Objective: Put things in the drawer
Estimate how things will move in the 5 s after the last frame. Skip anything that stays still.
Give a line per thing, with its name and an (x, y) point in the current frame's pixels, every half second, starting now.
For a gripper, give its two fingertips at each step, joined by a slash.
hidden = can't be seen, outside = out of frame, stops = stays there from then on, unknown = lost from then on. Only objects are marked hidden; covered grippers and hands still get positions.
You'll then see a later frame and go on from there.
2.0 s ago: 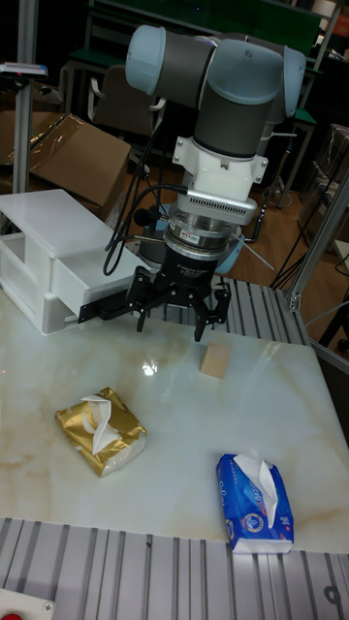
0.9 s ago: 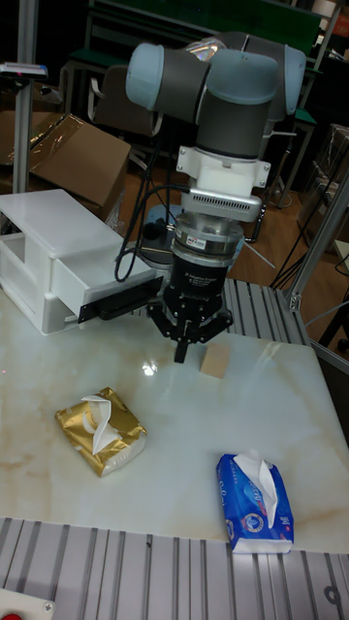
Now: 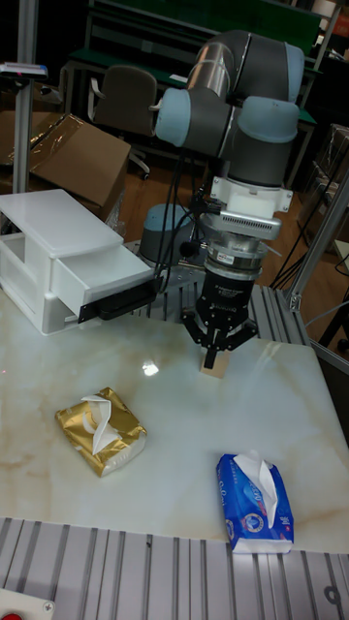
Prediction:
black two-finger gripper: (206, 367)/(210, 368) (208, 364)/(212, 366) (207, 365)/(211, 366) (206, 364)/(210, 365) (207, 357)/(211, 358) (208, 357)/(213, 358) (220, 352)/(225, 353) (214, 349)/(229, 352) (210, 345)/(230, 349) (208, 339)/(228, 343) (206, 334)/(227, 339)

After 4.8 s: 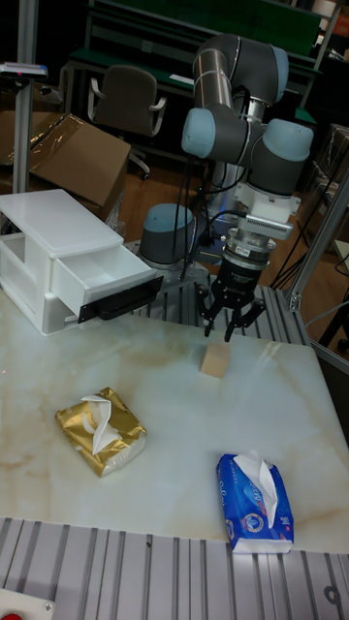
black two-finger gripper: (207, 336)/(227, 341) (206, 330)/(228, 335) (208, 331)/(233, 336) (211, 333)/(239, 338) (213, 336)/(242, 341) (214, 338)/(243, 343) (213, 339)/(242, 345) (212, 340)/(241, 346) (209, 343)/(239, 349) (207, 346)/(237, 352) (205, 349)/(234, 356)

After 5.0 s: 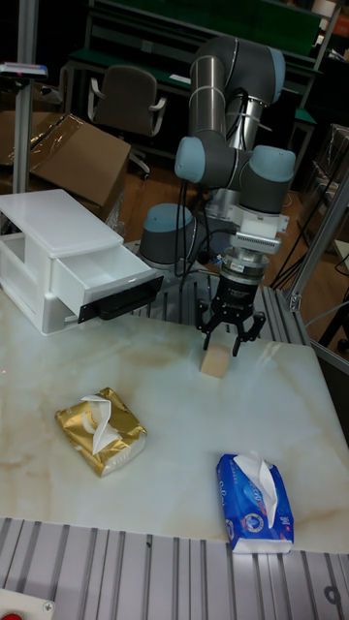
wooden block: (215, 360) (215, 360) (215, 360) (214, 355) (213, 347) (209, 337) (198, 314) (187, 290) (180, 274) (182, 266) (185, 263)
black two-finger gripper: (205, 349)/(234, 356) (204, 351)/(233, 358) (203, 353)/(232, 360) (202, 349)/(230, 356) (201, 341)/(228, 349) (198, 331)/(224, 340) (186, 308)/(213, 316) (175, 284)/(202, 292) (168, 269)/(196, 276) (170, 260)/(199, 267) (173, 256)/(203, 263)

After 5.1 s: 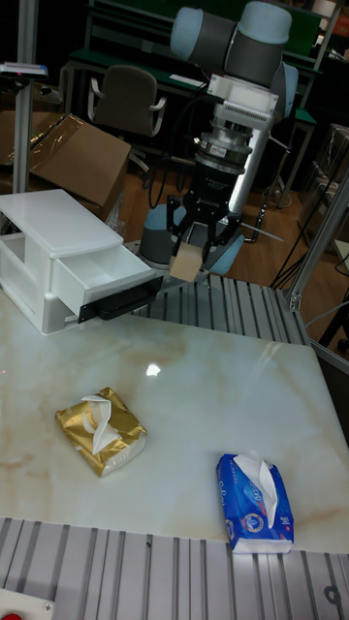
wooden block: (186, 262) (195, 267) (191, 261) (173, 253) (155, 246) (137, 238) (133, 244) (128, 250) (125, 252) (122, 253) (119, 254)
black two-finger gripper: (174, 256)/(203, 262) (182, 260)/(212, 266) (178, 253)/(209, 259) (161, 246)/(191, 250) (143, 240)/(173, 242) (125, 233)/(154, 233) (122, 240)/(150, 238) (119, 247)/(145, 244) (117, 249)/(142, 245) (114, 250)/(140, 246) (111, 251)/(137, 247)

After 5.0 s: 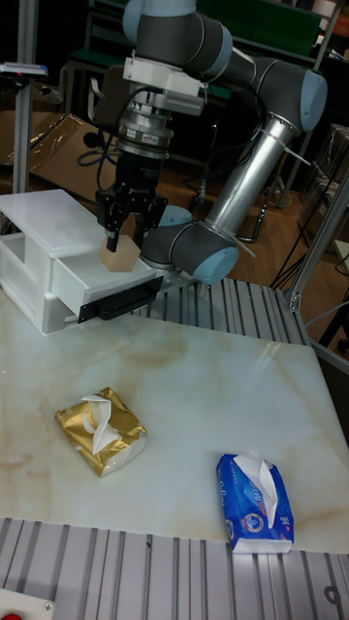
wooden block: (119, 254) (117, 258) (114, 264) (112, 266) (111, 268) (110, 269) (109, 271) (108, 273) stops
black two-finger gripper: (111, 251)/(137, 247) (108, 256)/(134, 252) (105, 264)/(131, 258) (103, 266)/(129, 259) (102, 268)/(128, 260) (101, 269)/(127, 262) (100, 271)/(126, 264) (98, 273)/(125, 266) stops

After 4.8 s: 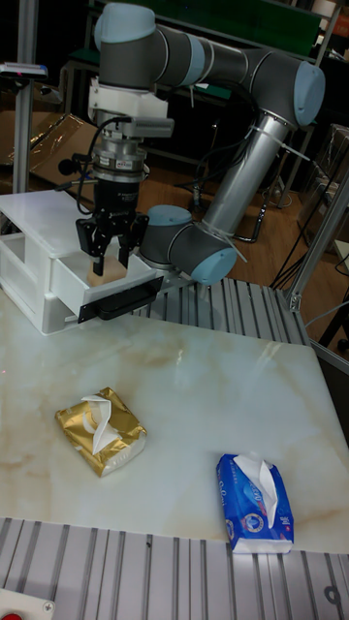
wooden block: (107, 274) (107, 274) (106, 274) (105, 273) (101, 287) (98, 294) stops
black two-finger gripper: (98, 274)/(123, 267) (98, 274)/(123, 267) (97, 274)/(122, 267) (96, 273)/(122, 267) (95, 273)/(121, 268) (101, 267)/(117, 265) (109, 260)/(112, 260) (118, 270)/(122, 270) (127, 280)/(131, 280) (135, 288)/(139, 288) (132, 295)/(136, 295)

